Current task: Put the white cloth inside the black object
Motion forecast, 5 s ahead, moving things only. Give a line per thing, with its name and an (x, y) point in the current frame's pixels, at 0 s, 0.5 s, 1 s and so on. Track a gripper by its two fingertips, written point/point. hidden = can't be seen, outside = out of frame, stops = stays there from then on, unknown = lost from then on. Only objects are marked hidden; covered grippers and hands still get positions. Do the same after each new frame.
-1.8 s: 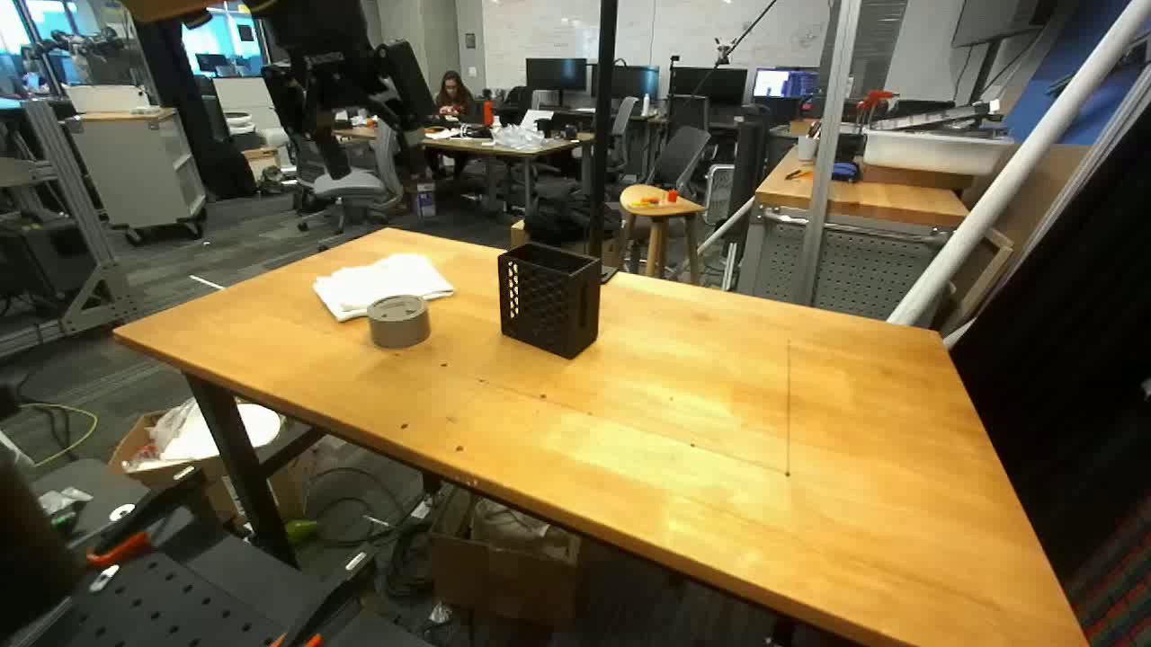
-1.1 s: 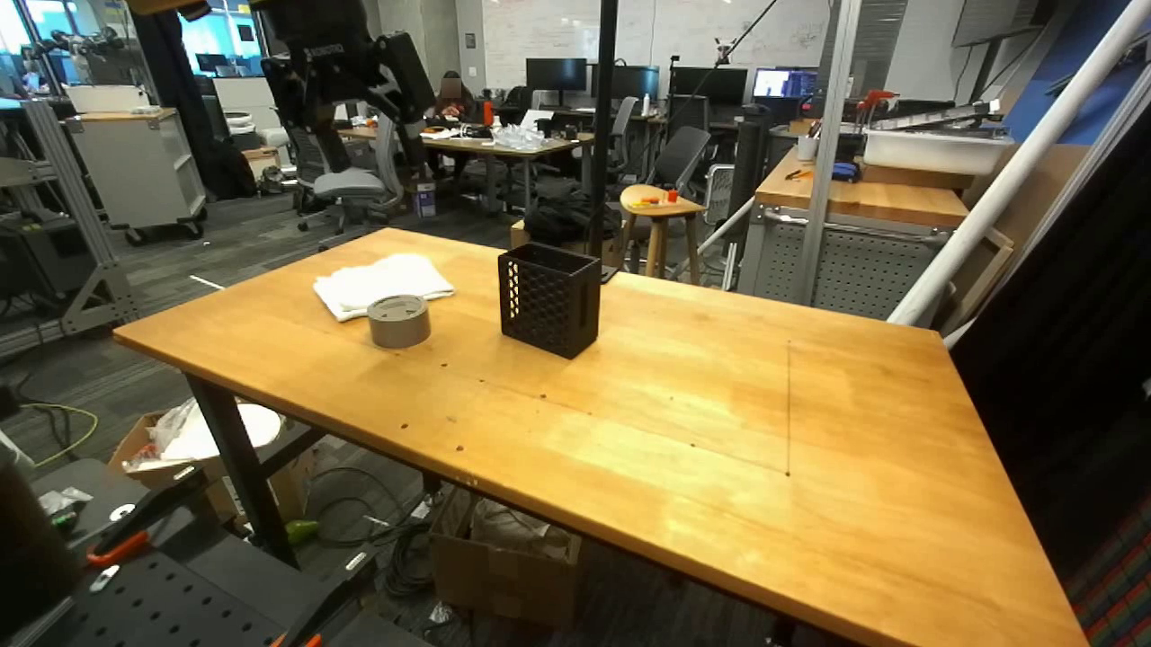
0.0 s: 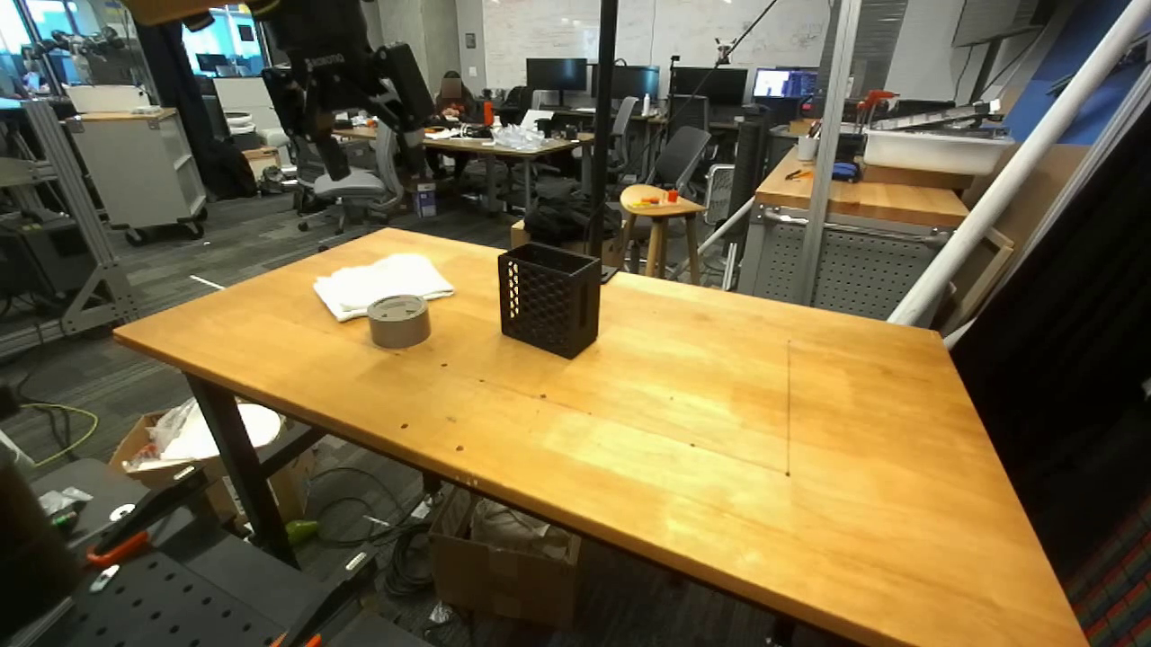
gripper: (418, 172)/(347, 179) (409, 157)/(343, 174) (405, 146)/(350, 163) (413, 171)/(363, 182) (414, 210)/(366, 216) (408, 246)/(361, 248) (401, 278)/(354, 281) (402, 284)/(355, 286) (388, 293)/(361, 294) (371, 294)/(371, 294) (381, 259)/(379, 260)

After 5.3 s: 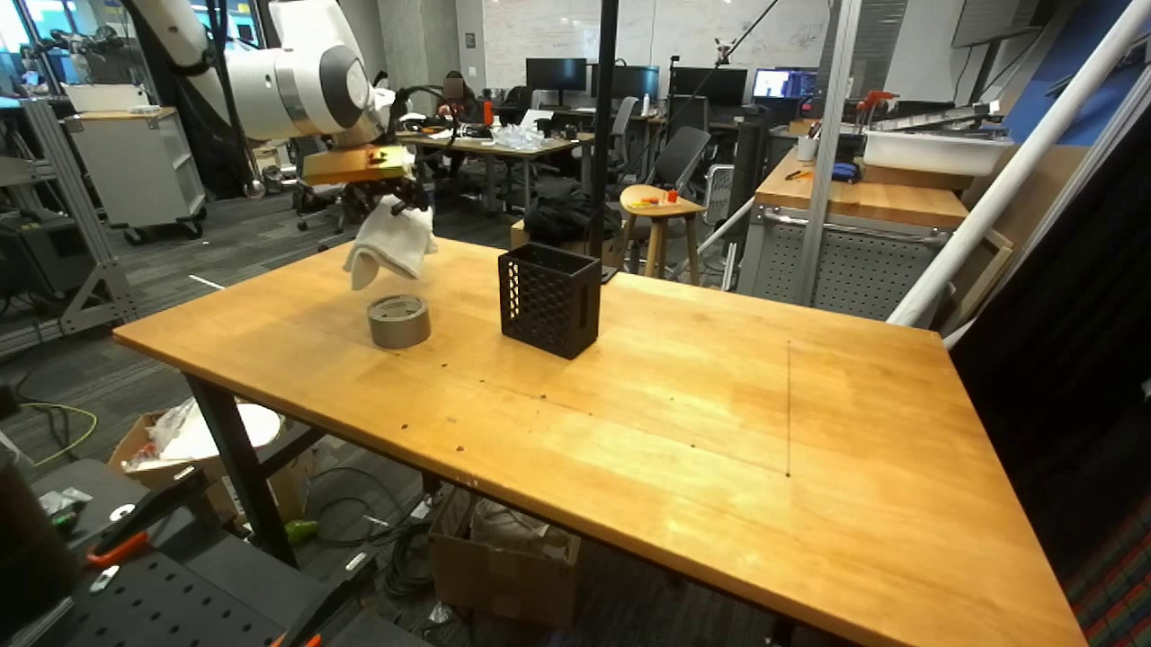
white cloth: (390, 241) (442, 208) (492, 194) (516, 206) (530, 226) (527, 251) (527, 262) (537, 271) (536, 265) stops
gripper: (399, 226)/(397, 226) (453, 192)/(451, 193) (508, 178)/(506, 178) (542, 189)/(540, 189) (548, 217)/(546, 217) (541, 243)/(539, 243) (532, 260)/(530, 260) (544, 278)/(541, 278) (532, 288)/(530, 287) (525, 298)/(522, 297) (536, 281)/(520, 277)

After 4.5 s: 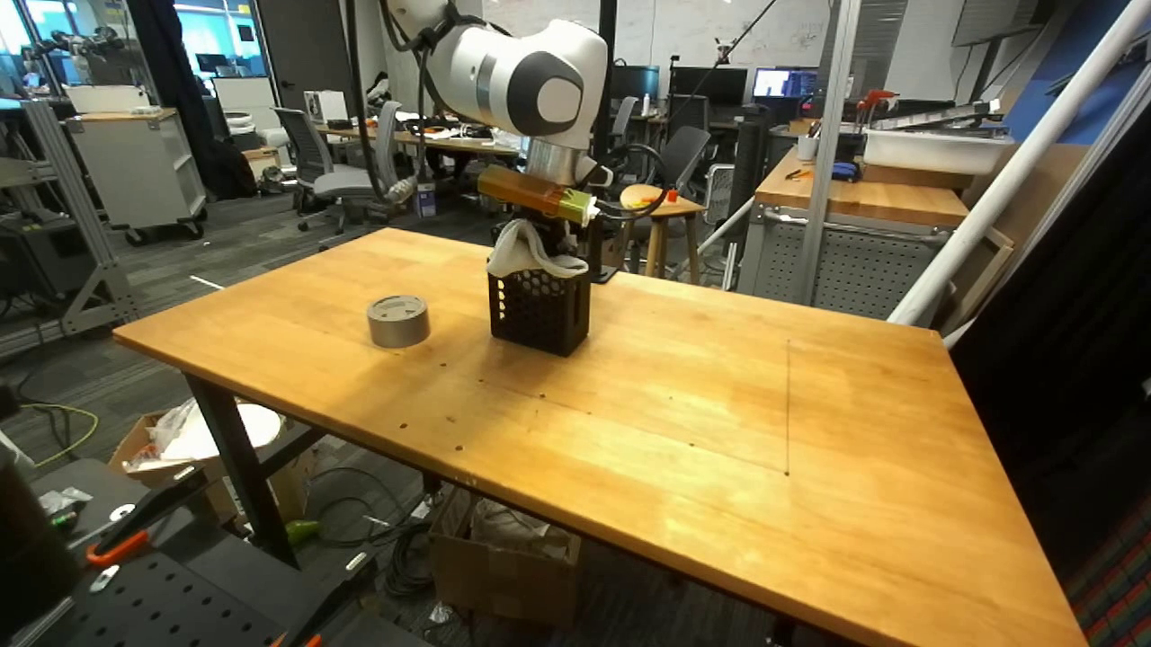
gripper: (525, 297)/(522, 296) (538, 278)/(519, 273) (554, 246)/(504, 238) (562, 217)/(525, 217) (537, 222)/(534, 222) (535, 236)/(532, 236) (540, 261)/(537, 261) (520, 307)/(518, 306) (518, 304)/(516, 303) (541, 231)/(538, 231) (525, 193)/(523, 193)

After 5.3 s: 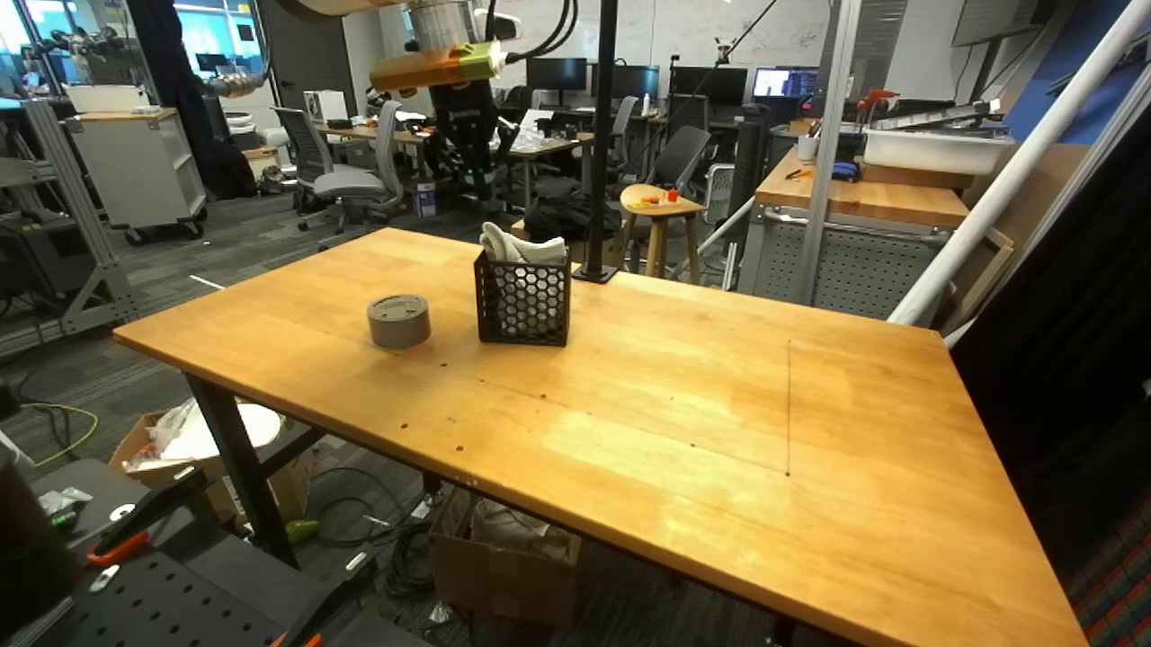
white cloth: (523, 270) (523, 270) (523, 270) (523, 270) (523, 272) (523, 275) (524, 282) (525, 290) (522, 298) stops
gripper: (490, 200)/(487, 200) (453, 209)/(451, 210) (462, 221)/(460, 221) (489, 230)/(487, 230) (505, 240)/(502, 240) (516, 245)/(513, 245) (520, 260)/(517, 260) (525, 273)/(522, 273) (517, 303)/(513, 302) (508, 312)/(505, 311) (512, 285)/(509, 284)

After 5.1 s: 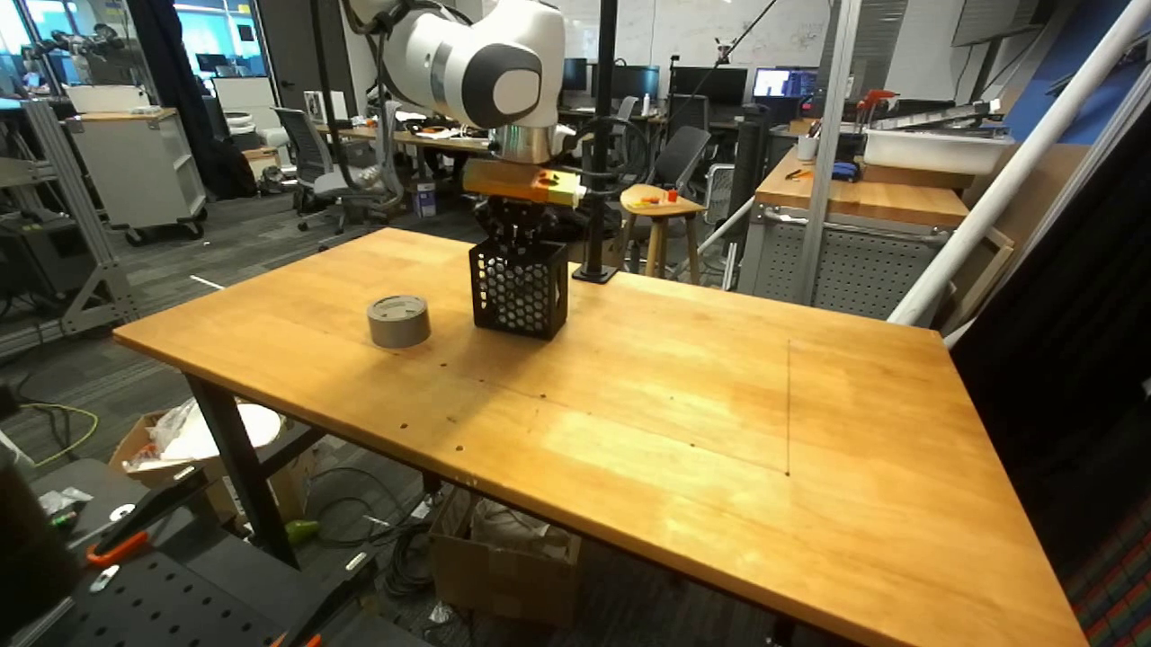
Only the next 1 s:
gripper: (514, 267)/(512, 266) (504, 211)/(497, 211) (503, 207)/(484, 206)

